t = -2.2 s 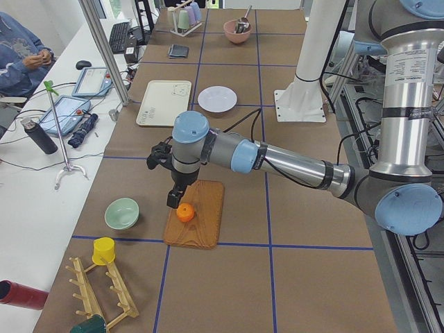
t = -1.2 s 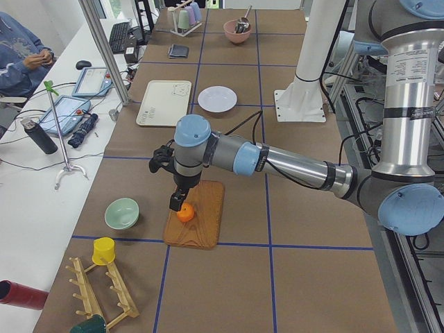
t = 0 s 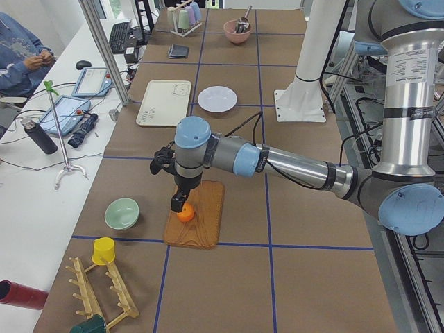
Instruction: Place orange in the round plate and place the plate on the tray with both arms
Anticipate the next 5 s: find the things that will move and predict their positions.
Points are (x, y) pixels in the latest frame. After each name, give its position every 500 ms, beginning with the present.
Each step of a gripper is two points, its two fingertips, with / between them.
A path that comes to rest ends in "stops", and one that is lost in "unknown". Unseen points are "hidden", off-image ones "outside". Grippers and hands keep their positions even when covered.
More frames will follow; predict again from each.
orange: (185, 212) (185, 212) (185, 212) (185, 212) (185, 212) (185, 212) (185, 212) (185, 212) (185, 210) (185, 202) (192, 160)
robot's left gripper: (179, 210)/(191, 189) (179, 215)/(191, 194) (172, 208)/(182, 188) (167, 217)/(177, 197) (174, 215)/(182, 197) (179, 216)/(187, 198) (180, 219)/(188, 201) (181, 219)/(188, 202) (182, 219)/(188, 204) (178, 207)/(183, 193) (177, 160)/(180, 148)

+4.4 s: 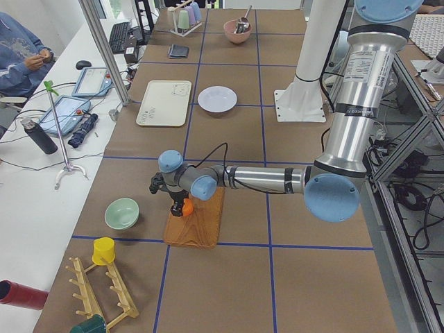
orange: (185, 207) (191, 165) (198, 123) (205, 101) (212, 99) (219, 98) stops
robot's left gripper: (180, 211)/(185, 197) (176, 167)/(179, 154) (194, 121)/(194, 110) (210, 102)/(209, 93) (218, 101)/(217, 94) (219, 102)/(219, 95) (219, 103)/(218, 95) (217, 103)/(217, 95) (215, 101)/(215, 91) (209, 111)/(210, 98) (198, 124)/(201, 109)
robot's right gripper: (213, 9)/(210, 5) (213, 9)/(210, 4) (213, 9)/(210, 4) (213, 10)/(210, 5) (213, 10)/(210, 6) (213, 10)/(210, 6) (213, 10)/(210, 6) (213, 10)/(210, 6) (212, 10)/(209, 6) (207, 16)/(206, 11) (207, 40)/(208, 36)

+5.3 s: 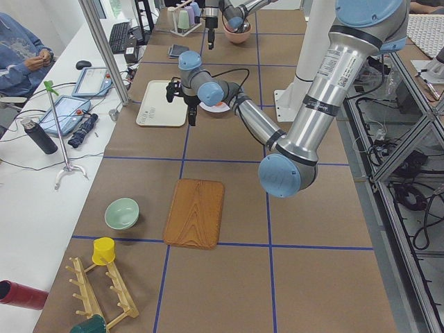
robot's left gripper: (194, 125)/(196, 110) (187, 132)/(189, 116) (185, 134)/(187, 118) (184, 136)/(187, 120) (184, 136)/(187, 120) (183, 136)/(185, 120) (182, 136)/(184, 120) stops
robot's right gripper: (211, 49)/(212, 48) (219, 62)/(221, 63) (221, 67)/(224, 71) (223, 72)/(225, 78) (224, 78)/(227, 83) (221, 80)/(225, 86) (221, 82)/(225, 88) (221, 85)/(224, 90) (222, 87)/(225, 91) (222, 88)/(224, 91) (223, 90)/(223, 90)

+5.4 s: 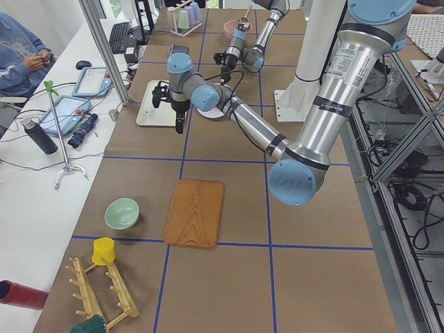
round white plate: (215, 105) (211, 94) (203, 89) (187, 93) (170, 97) stops
robot's left gripper: (180, 133)/(183, 117) (180, 133)/(183, 117) (180, 132)/(182, 116) (182, 128)/(184, 112) (182, 127)/(184, 111) (182, 127)/(184, 111) (182, 127)/(184, 110) (181, 127)/(183, 111) (181, 128)/(183, 111) (176, 134)/(181, 118) (167, 163)/(179, 147)
robot's right gripper: (223, 88)/(223, 89) (220, 83)/(220, 84) (207, 77)/(207, 78) (190, 81)/(191, 81) (182, 86)/(183, 87) (180, 88)/(181, 89) (184, 83)/(189, 88) (202, 75)/(210, 83) (195, 62)/(198, 64) (188, 35)/(188, 32) (195, 16)/(191, 11)

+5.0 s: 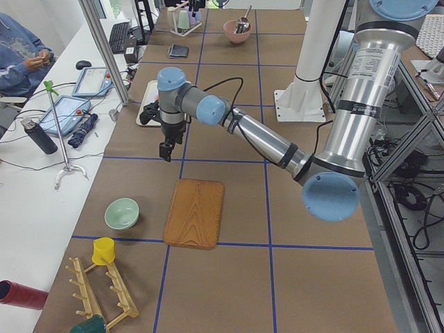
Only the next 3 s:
robot's left gripper: (168, 163)/(179, 147) (165, 189)/(180, 172) (172, 197)/(186, 179) (180, 197)/(191, 178) (181, 195)/(191, 175) stops
robot's right gripper: (195, 16)/(191, 11) (200, 10)/(196, 4) (206, 8)/(201, 2) stops

